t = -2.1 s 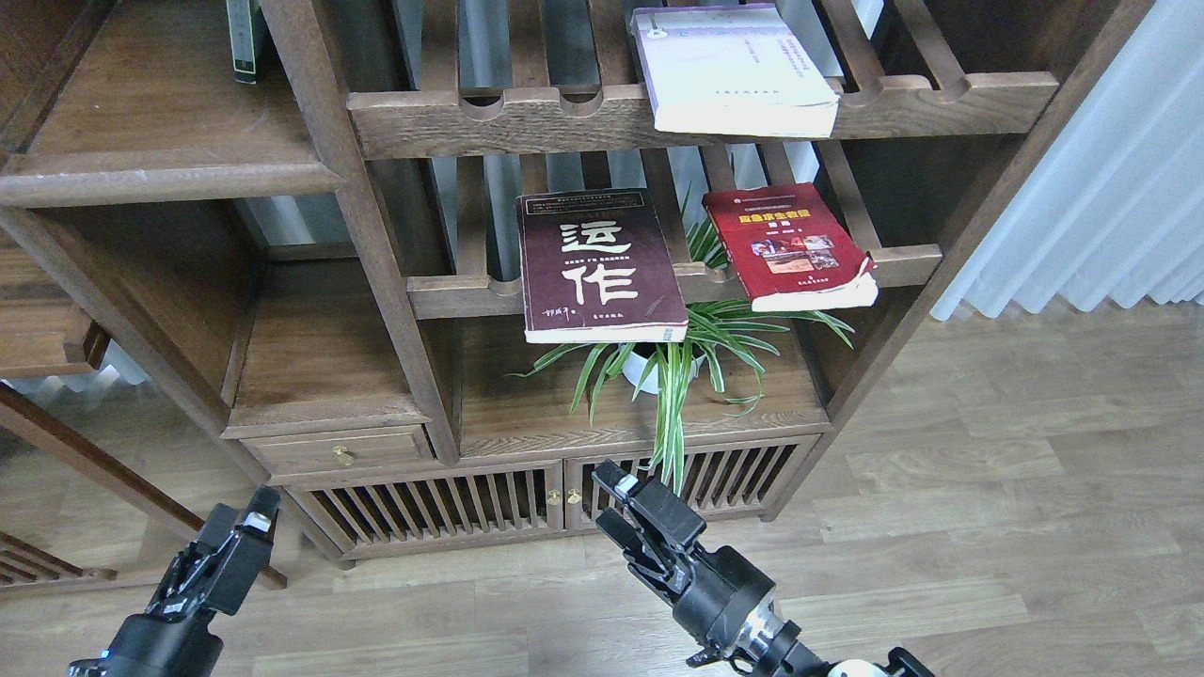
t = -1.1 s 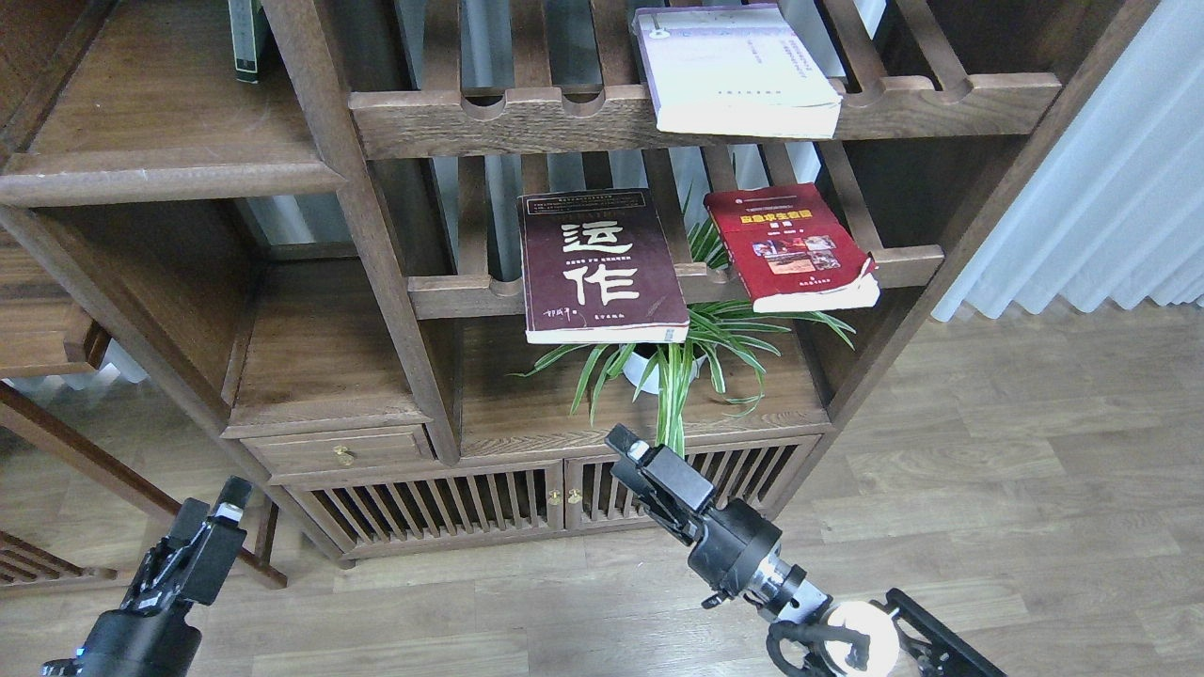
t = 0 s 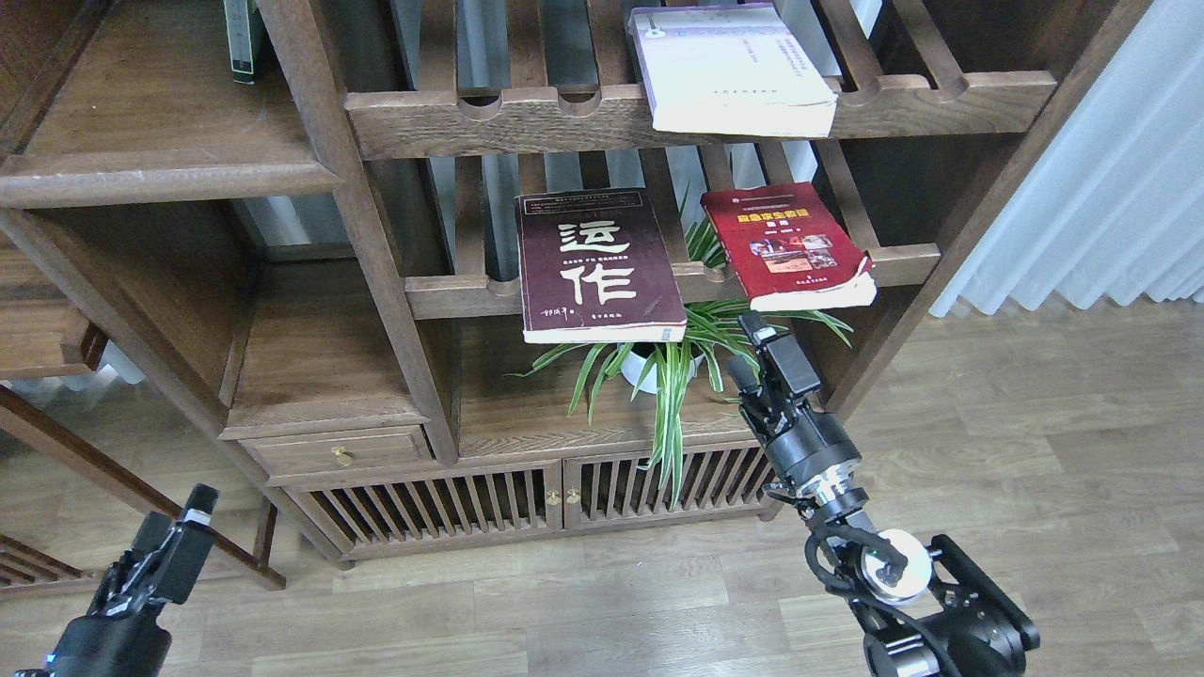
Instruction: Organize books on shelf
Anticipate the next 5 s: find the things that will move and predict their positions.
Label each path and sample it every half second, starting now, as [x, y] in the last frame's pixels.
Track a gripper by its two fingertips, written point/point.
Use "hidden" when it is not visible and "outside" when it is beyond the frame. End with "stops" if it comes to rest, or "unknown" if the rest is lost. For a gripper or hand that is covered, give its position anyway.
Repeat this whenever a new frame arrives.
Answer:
red book: [790, 246] [790, 246] [790, 246] [792, 244] [787, 289] [720, 469] [612, 527] [558, 528] [541, 551] [526, 573] [522, 588]
robot's left gripper: [146, 471]/[233, 509] [97, 469]/[192, 501] [87, 469]/[183, 501] [85, 470]/[182, 502] [123, 489]/[212, 524] [249, 529]/[304, 582] [250, 467]/[304, 524] [316, 568]/[386, 602] [388, 539]/[459, 581] [429, 534]/[495, 577] [488, 560]/[492, 563]
robot's right gripper: [769, 325]/[699, 352] [799, 307]/[731, 323] [815, 288]/[780, 290] [819, 289]/[817, 289] [864, 339]/[864, 339] [781, 501]/[781, 501] [664, 545]/[664, 545] [614, 546]/[614, 547] [592, 582]/[592, 582] [578, 602]/[577, 602] [578, 605]/[577, 606]

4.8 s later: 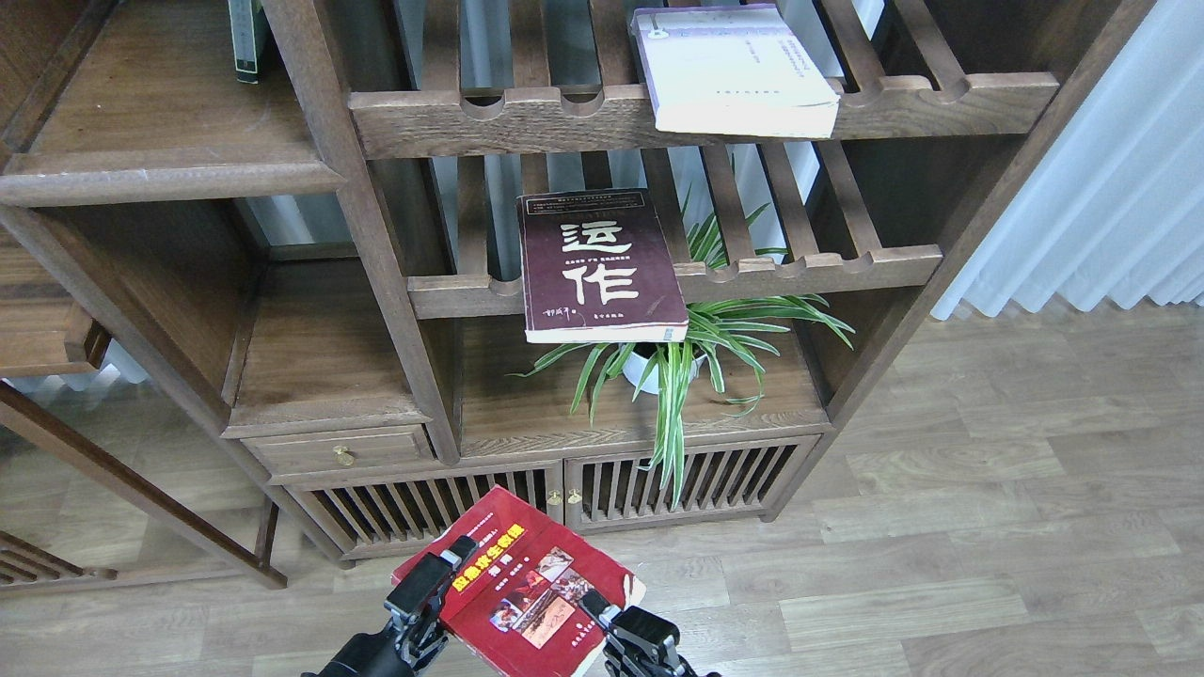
red book: [517, 587] [526, 594] [415, 552] [202, 421] [105, 106] [85, 43] [125, 14] [171, 9] [190, 10] [194, 16] [203, 37]
thin green book: [246, 36] [246, 36] [246, 36] [246, 36] [246, 36] [246, 36] [246, 36] [257, 21] [268, 21] [272, 30] hidden
robot's left gripper: [464, 540]/[506, 569] [481, 568]/[483, 569] [385, 511]/[388, 512] [157, 396]/[161, 397] outside outside outside outside outside outside outside
robot's right gripper: [579, 605]/[578, 605] [580, 604]/[578, 605] [609, 591]/[547, 651] [613, 605]/[552, 665] [607, 614]/[547, 675] [609, 602]/[549, 663] [619, 580]/[557, 638] [637, 527]/[573, 578] [636, 511]/[571, 561] stops

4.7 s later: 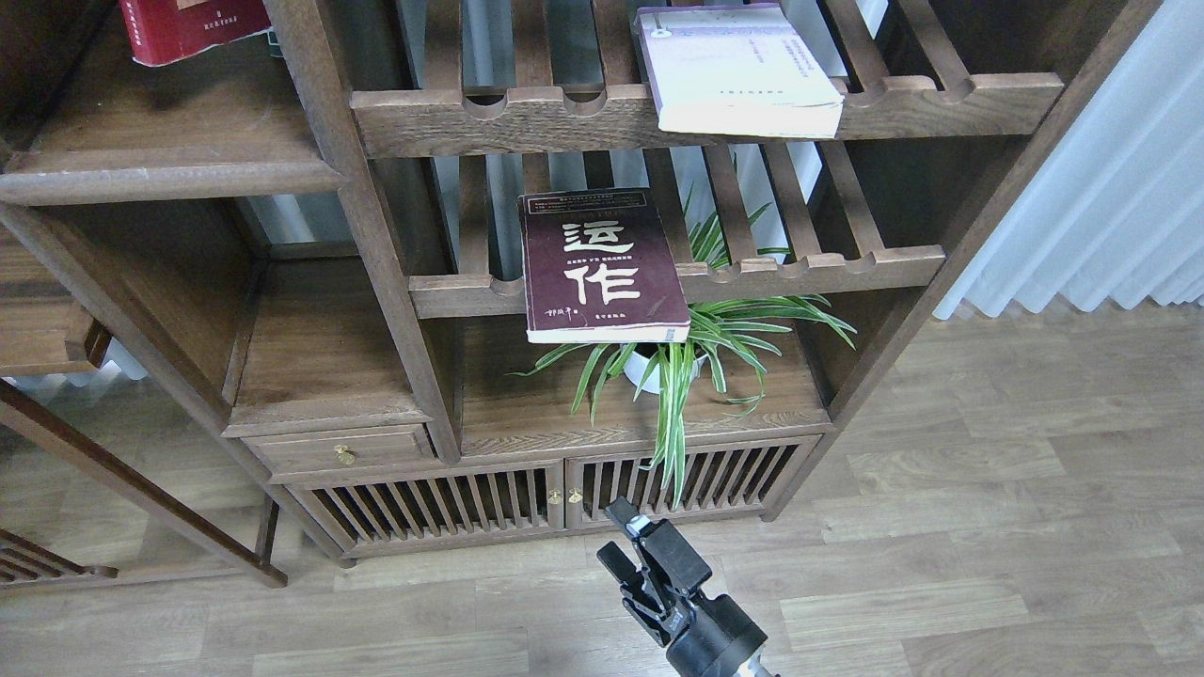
red book: [194, 19] [208, 49] [198, 56] stops
white book: [736, 70] [736, 70] [736, 70] [736, 70] [736, 70] [736, 70] [736, 70] [736, 70] [736, 70] [738, 69] [762, 81]
robot's left gripper: outside outside outside outside [126, 124]/[197, 202] [112, 248]/[190, 319] [44, 236]/[139, 306] [26, 242]/[124, 310] stops
robot's right gripper: [634, 502]/[568, 553] [634, 502]/[568, 553] [643, 493]/[577, 541] [659, 462]/[592, 507] [647, 359]/[578, 409] [698, 215]/[621, 260] [756, 100]/[664, 144] [759, 79]/[669, 119] [766, 78]/[685, 110] [765, 74]/[724, 87] [760, 103]/[759, 103]

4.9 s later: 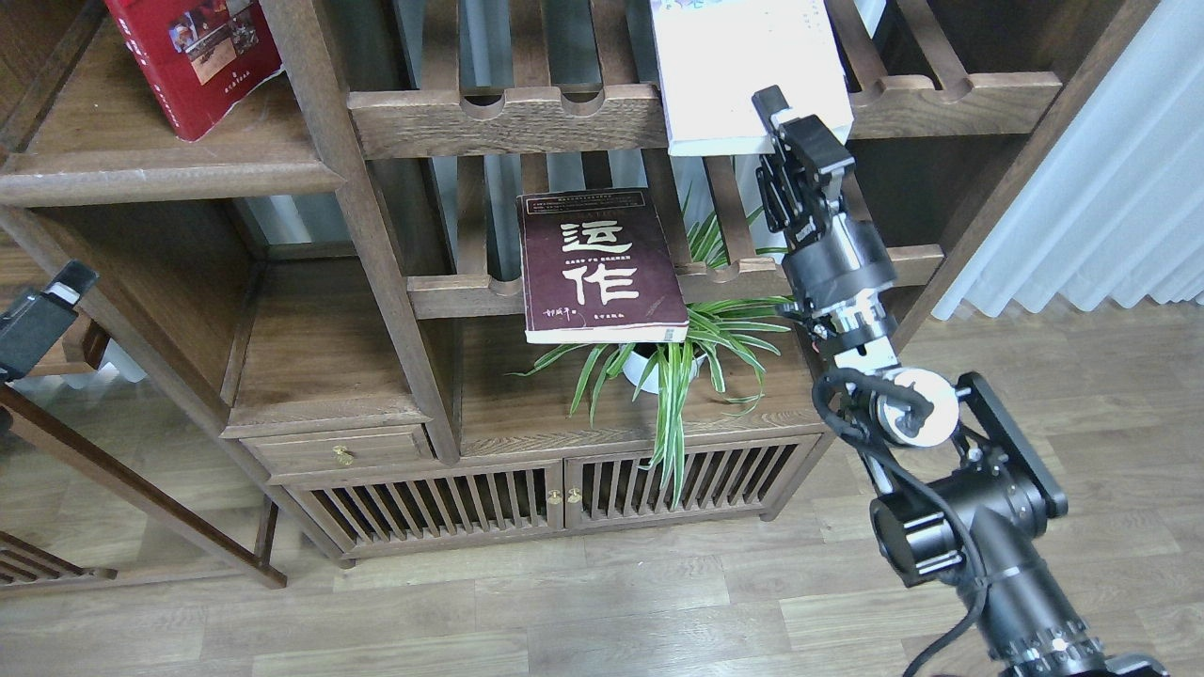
white book: [751, 66] [803, 137] [884, 374] [742, 536] [630, 553] [554, 599] [534, 612] [525, 618] [480, 600] [367, 562] [225, 360]
robot's left gripper: [20, 235]/[120, 304] [42, 275]/[133, 341] [108, 322]/[187, 384] [351, 522]/[414, 572] [425, 559]/[488, 602] [461, 599]/[509, 635] [465, 600]/[506, 628] [483, 614]/[495, 623] [472, 578]/[472, 579] [335, 525]/[335, 525] [181, 331]/[181, 331]
robot's right gripper: [755, 98]/[755, 98] [830, 265]/[830, 265] [928, 429]/[928, 429] [764, 568]/[764, 569] [603, 604]/[602, 604] [583, 626]/[582, 627] [565, 651]/[564, 651] [560, 666]/[559, 667] [585, 653]/outside [595, 658]/outside [596, 657]/outside

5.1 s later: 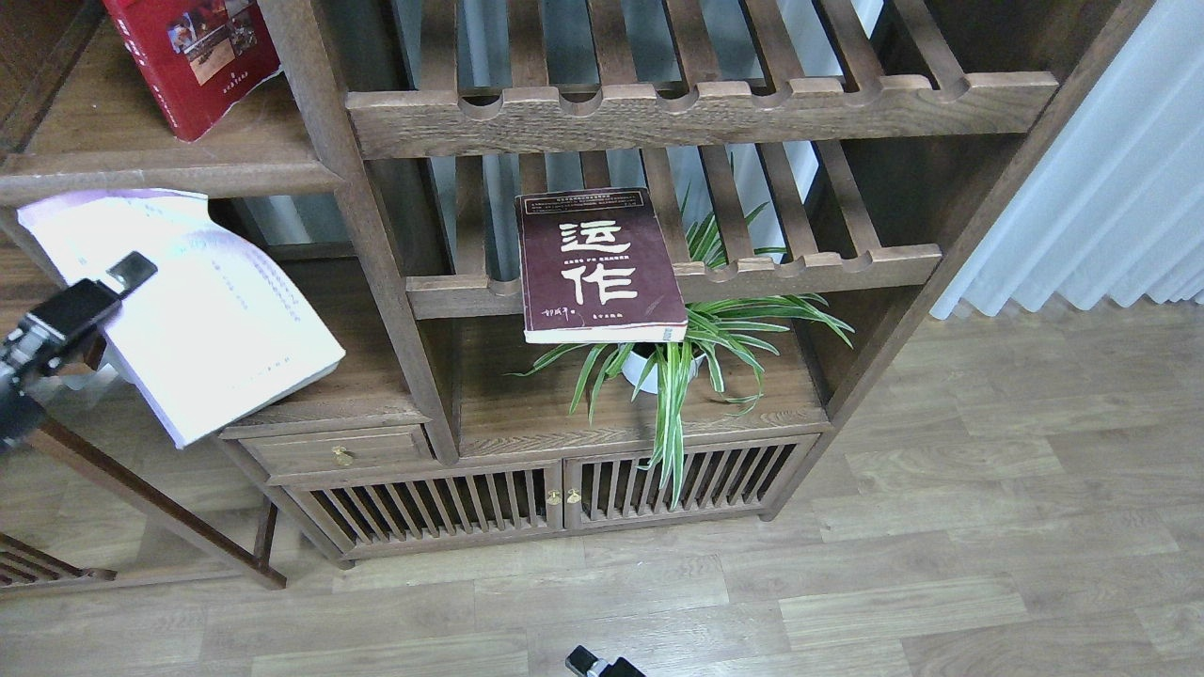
white book: [192, 310] [144, 213] [98, 115] [55, 13] hidden hidden hidden hidden [62, 9] hidden hidden
robot's left gripper: [165, 274]/[165, 274] [37, 68]/[37, 68] outside outside outside outside outside outside outside outside outside
robot's right gripper: [595, 657]/outside [597, 653]/outside [597, 648]/outside [597, 648]/outside [597, 644]/outside [595, 642]/outside [597, 637]/outside [597, 624]/outside [596, 606]/[538, 665] [591, 594]/[533, 653] [589, 591]/[530, 650]

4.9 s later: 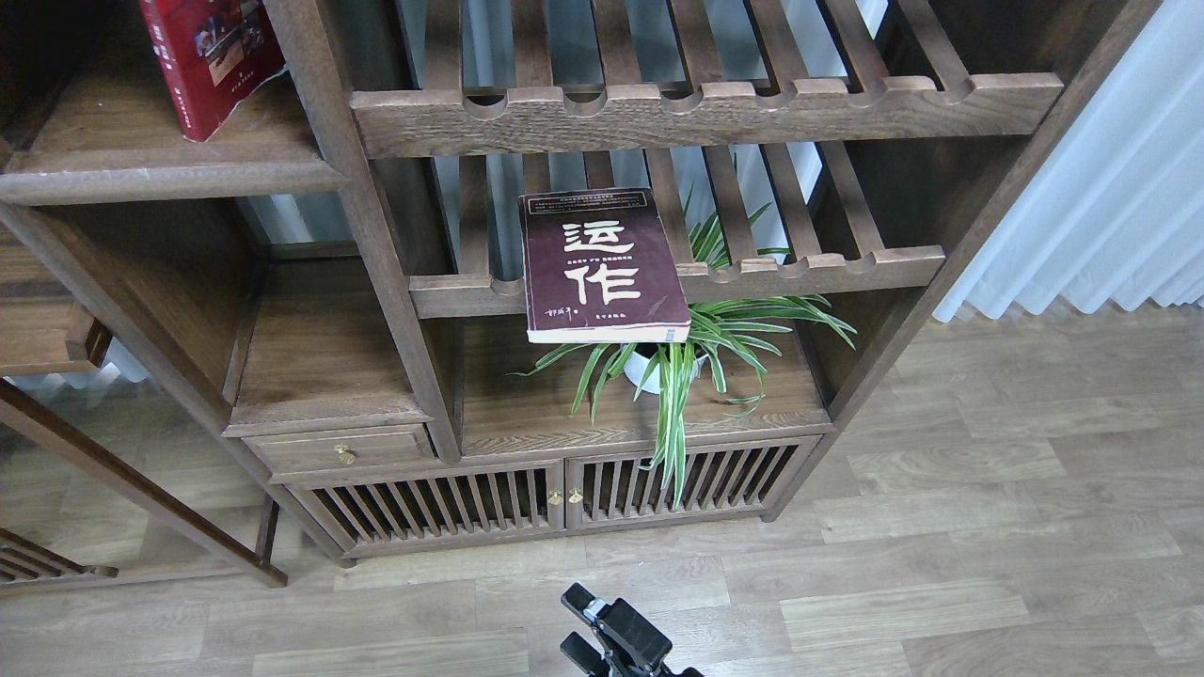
white book: hidden [186, 9] [151, 7] [131, 19] [140, 56] [168, 55] stops
robot's left gripper: outside outside outside outside outside outside [53, 20]/[109, 108] [207, 277]/[252, 342] [173, 443]/[230, 496] [151, 473]/[210, 525] [145, 463]/[206, 515]
robot's right gripper: [589, 591]/[531, 650] [589, 589]/[530, 649] [589, 588]/[531, 647] [588, 584]/[529, 644] [591, 581]/[532, 639] [591, 577]/[532, 635] [604, 547]/[545, 601] [628, 520]/[571, 569] [636, 393]/[574, 438] [630, 331]/[565, 378] [640, 321]/[581, 363]

